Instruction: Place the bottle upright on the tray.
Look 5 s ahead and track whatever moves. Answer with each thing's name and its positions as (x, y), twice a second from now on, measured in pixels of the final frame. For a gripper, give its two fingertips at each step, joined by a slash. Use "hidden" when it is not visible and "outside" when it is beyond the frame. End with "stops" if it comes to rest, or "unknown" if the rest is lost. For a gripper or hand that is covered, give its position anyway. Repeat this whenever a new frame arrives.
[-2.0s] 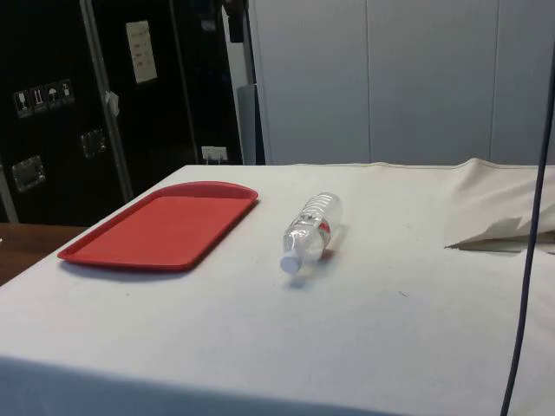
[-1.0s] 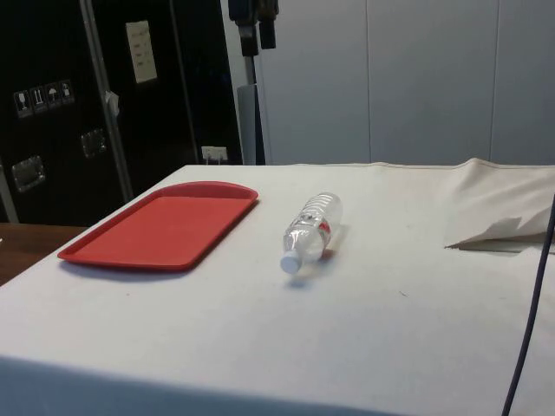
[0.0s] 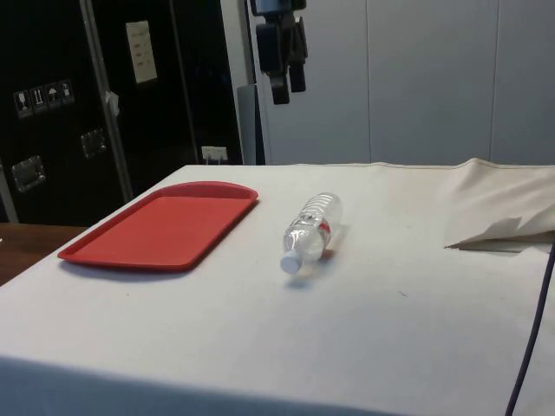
black two-finger gripper: (298, 90)/(281, 103) (306, 103)/(289, 117) (308, 110)/(291, 124) (309, 120)/(293, 136) (310, 131)/(294, 148) (310, 140)/(296, 159) (306, 145)/(297, 163) (302, 149)/(298, 166) (299, 155)/(300, 173) (295, 162)/(301, 180) (292, 170)/(305, 188)

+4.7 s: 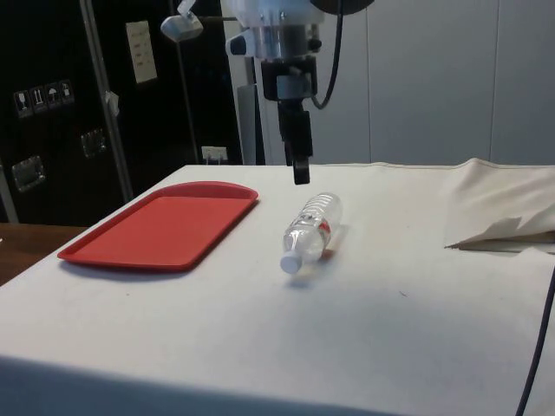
black two-finger gripper: (293, 165)/(302, 183) (291, 173)/(307, 191) (288, 182)/(313, 199) (287, 187)/(317, 203) (285, 193)/(322, 206) (283, 199)/(324, 211) (280, 202)/(326, 212) (277, 206)/(327, 213) (275, 211)/(329, 216) (275, 217)/(331, 219) (276, 219)/(332, 220)

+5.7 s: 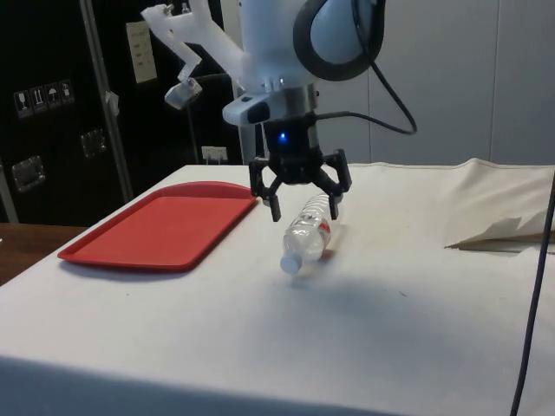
black two-finger gripper: (277, 220)/(334, 219) (276, 218)/(333, 218) (275, 217)/(332, 216) (275, 217)/(332, 217) (276, 218)/(332, 219) (276, 219)/(333, 220) (279, 218)/(334, 219) (279, 218)/(335, 218) (278, 221)/(333, 224) (278, 227)/(332, 231) (279, 234)/(333, 238)

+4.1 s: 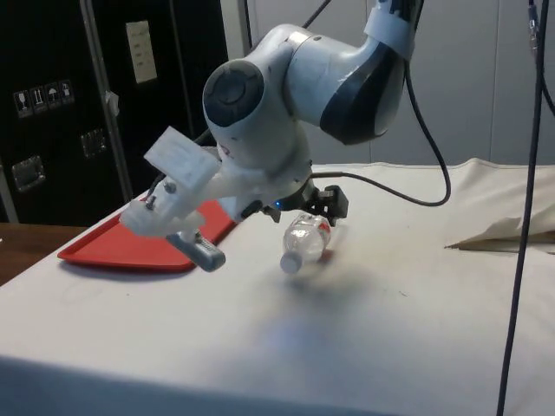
clear plastic bottle: (313, 230) (313, 230) (313, 230) (313, 230) (313, 230) (312, 227) (310, 222) (305, 206) (297, 178) (287, 158) (273, 145)
black two-finger gripper: (277, 222)/(332, 225) (278, 229)/(333, 232) (279, 236)/(333, 239) (281, 237)/(334, 241) (282, 238)/(334, 242) (285, 236)/(331, 240) (289, 228)/(323, 232) (289, 211)/(315, 214) (281, 183)/(308, 186) (269, 163)/(297, 166) (255, 149)/(283, 153)

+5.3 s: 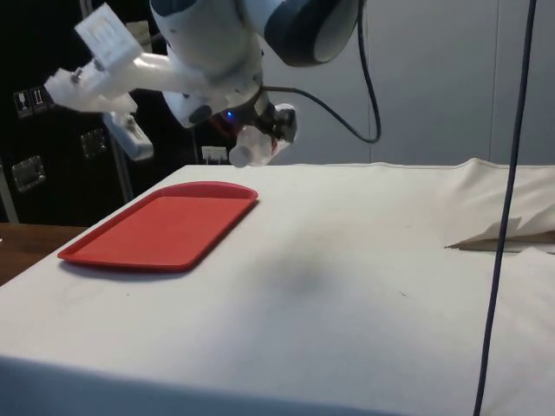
clear plastic bottle: (265, 137) (249, 125) (234, 114) (224, 105) (215, 96) (206, 91) (199, 94) (192, 96) (184, 101) (171, 110) (162, 117)
black two-finger gripper: (246, 140)/(275, 145) (230, 126)/(258, 131) (215, 114)/(243, 118) (205, 105)/(233, 108) (194, 95)/(222, 98) (185, 90)/(213, 93) (178, 93)/(206, 97) (171, 96)/(198, 100) (163, 101)/(190, 105) (150, 111)/(176, 115) (142, 117)/(167, 120)

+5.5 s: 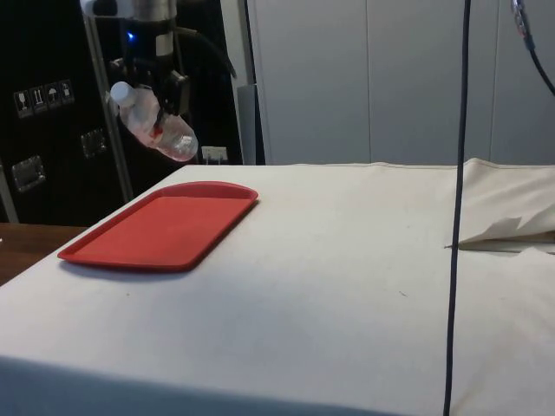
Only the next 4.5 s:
clear plastic bottle: (153, 123) (150, 125) (146, 128) (145, 132) (151, 138) (158, 144) (165, 150) (175, 154) (176, 158) (175, 166)
black two-finger gripper: (134, 122)/(158, 126) (130, 124)/(153, 128) (126, 126)/(149, 130) (125, 129)/(148, 133) (131, 133)/(153, 138) (138, 138)/(160, 143) (145, 143)/(166, 148) (155, 147)/(177, 153) (158, 150)/(179, 155) (157, 158)/(178, 163)

